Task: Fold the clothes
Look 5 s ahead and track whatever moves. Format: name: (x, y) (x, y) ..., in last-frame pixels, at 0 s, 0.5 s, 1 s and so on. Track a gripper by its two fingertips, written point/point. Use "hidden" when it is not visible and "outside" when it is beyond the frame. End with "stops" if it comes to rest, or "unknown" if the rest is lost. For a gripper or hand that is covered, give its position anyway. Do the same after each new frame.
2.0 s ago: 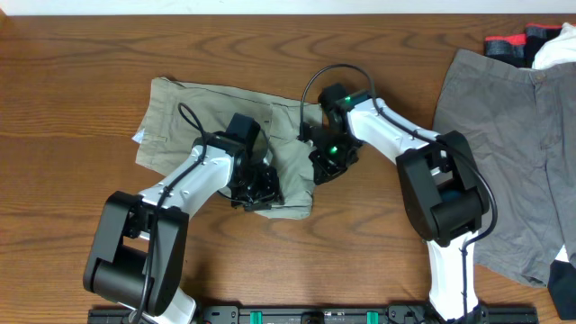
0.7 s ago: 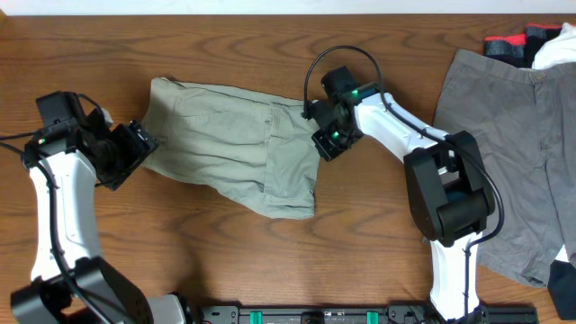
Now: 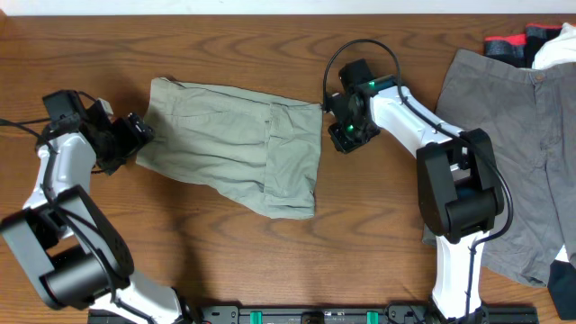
khaki green shorts: (236, 144) (236, 144) (248, 147) (237, 155) (261, 167) (280, 178) (295, 186) (301, 192) stops
robot's left gripper: (126, 152)/(153, 130) (143, 143)/(161, 128) (173, 139)/(174, 138) (159, 131)/(160, 130) (203, 145)/(204, 145) (228, 163)/(229, 163) (267, 181)/(268, 181) (292, 202)/(308, 202) (315, 208)/(334, 210) (302, 202)/(310, 201) (272, 211)/(273, 211)
robot's right gripper: (338, 148)/(342, 146) (335, 147)/(339, 145) (336, 147)/(339, 145) (336, 154)/(340, 153) (317, 154)/(321, 151) (309, 163)/(312, 161) (312, 166)/(315, 164) stops

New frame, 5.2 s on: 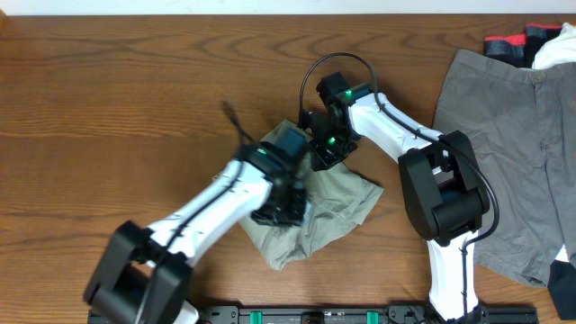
khaki green shorts: (298, 193) (297, 196) (297, 196) (295, 193) (288, 186) (280, 181) (277, 177) (265, 157) (271, 158) (276, 160) (279, 160)
robot's left gripper: (296, 225)/(297, 225) (316, 246)/(319, 247) (279, 200)/(286, 200) (263, 209)/(264, 209) (226, 151)/(227, 151) (222, 140)/(223, 140) (236, 181)/(237, 181) (226, 134)/(226, 134) (207, 143)/(209, 142) (240, 183)/(241, 183) (255, 188)/(256, 188)
robot's right gripper: (314, 169)/(317, 167) (314, 170)/(318, 168) (314, 170)/(318, 168) (314, 158)/(317, 156) (312, 148)/(315, 145) (303, 146)/(307, 144) (305, 145)/(309, 142) (304, 142)/(308, 139) (280, 122)/(282, 120) (265, 117)/(267, 115) (249, 140)/(251, 139)

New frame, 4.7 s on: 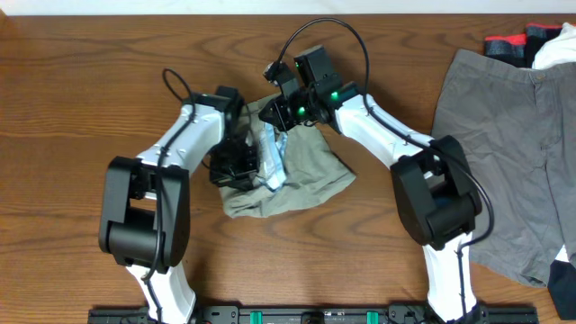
robot's left gripper: (254, 188)/(254, 188) (258, 189)/(259, 189) (279, 207)/(280, 207) (281, 216)/(282, 216) (251, 202)/(254, 202) (265, 233)/(265, 233) (274, 235)/(275, 235) (268, 190)/(269, 190) (273, 215)/(274, 214) (270, 204)/(272, 204) (212, 186)/(233, 175)
robot's right gripper: (259, 117)/(261, 116) (249, 143)/(251, 143) (251, 144)/(253, 144) (250, 147)/(252, 147) (250, 147)/(252, 148) (250, 147)/(251, 148) (250, 148)/(252, 148) (250, 148)/(252, 148) (250, 148)/(252, 149) (247, 143)/(253, 145) (280, 92)/(291, 89)

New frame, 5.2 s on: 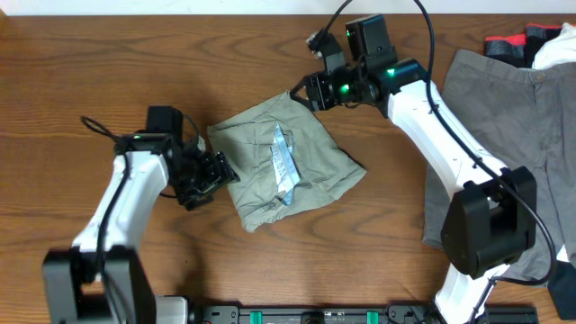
khaki green shorts: (283, 162) (283, 160) (282, 160) (262, 161) (244, 156) (243, 155) (246, 155) (249, 153) (253, 150) (257, 148) (257, 148)
robot's left gripper: (215, 196)/(240, 178) (231, 203)/(249, 185) (246, 188)/(247, 187) (213, 158)/(213, 157) (209, 159)/(210, 159) (207, 157)/(208, 157) (243, 152)/(244, 151) (246, 156)/(247, 156) (255, 148)/(256, 148) (269, 159)/(274, 157) (258, 152)/(276, 148)
robot's right gripper: (292, 95)/(306, 90) (304, 98)/(318, 91) (307, 96)/(321, 90) (319, 104)/(334, 99) (289, 118)/(293, 116) (231, 156)/(233, 155) (231, 166)/(233, 166) (238, 160)/(241, 161) (266, 122)/(270, 123) (275, 132)/(279, 132) (286, 124)/(291, 124)

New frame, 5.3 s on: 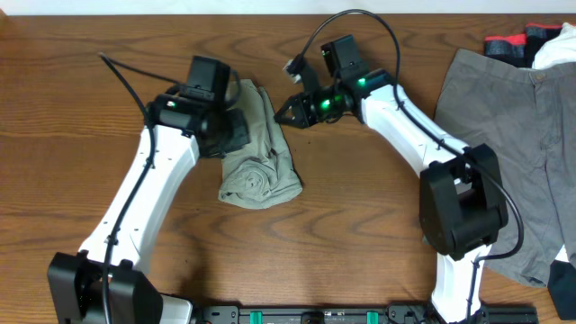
khaki green shorts: (256, 148) (256, 148) (258, 147) (259, 147) (267, 154) (272, 158) (275, 162) (279, 172) stops
robot's left gripper: (234, 140)/(241, 137) (193, 141)/(194, 141) (205, 145)/(210, 143) (251, 161)/(256, 159) (294, 184)/(295, 183) (295, 184)/(296, 184) (302, 191)/(303, 191) (307, 214)/(310, 212) (268, 183)/(285, 175) (236, 183)/(262, 170) (263, 184)/(272, 178)
robot's right gripper: (275, 120)/(278, 119) (250, 171)/(252, 170) (274, 176)/(276, 176) (277, 147)/(279, 147) (270, 97)/(271, 97) (256, 115)/(256, 115) (259, 118)/(259, 118) (259, 120)/(259, 120) (271, 108)/(274, 109) (296, 75)/(309, 72) (304, 96)/(318, 91)

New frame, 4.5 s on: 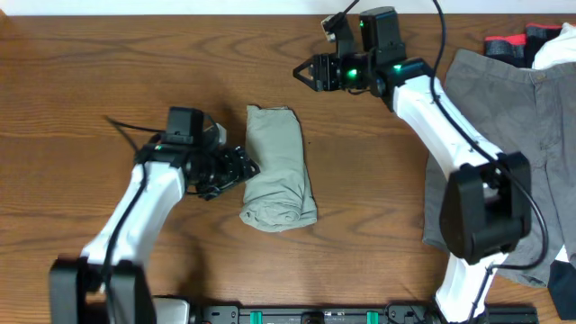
khaki green shorts: (277, 170) (281, 169) (264, 151) (151, 144) (112, 122) (124, 89) (129, 111) (133, 129) (133, 129) (133, 133) (131, 153)
robot's left gripper: (236, 183)/(262, 170) (263, 184)/(272, 178) (243, 158)/(245, 157) (136, 156)/(138, 154) (105, 157)/(106, 155) (136, 107)/(137, 106) (148, 128)/(149, 127) (112, 158)/(129, 134) (125, 131)/(126, 130) (162, 131)/(163, 131) (152, 175)/(153, 175)
robot's right gripper: (296, 75)/(309, 72) (304, 96)/(318, 91) (305, 97)/(319, 92) (308, 100)/(321, 96) stops

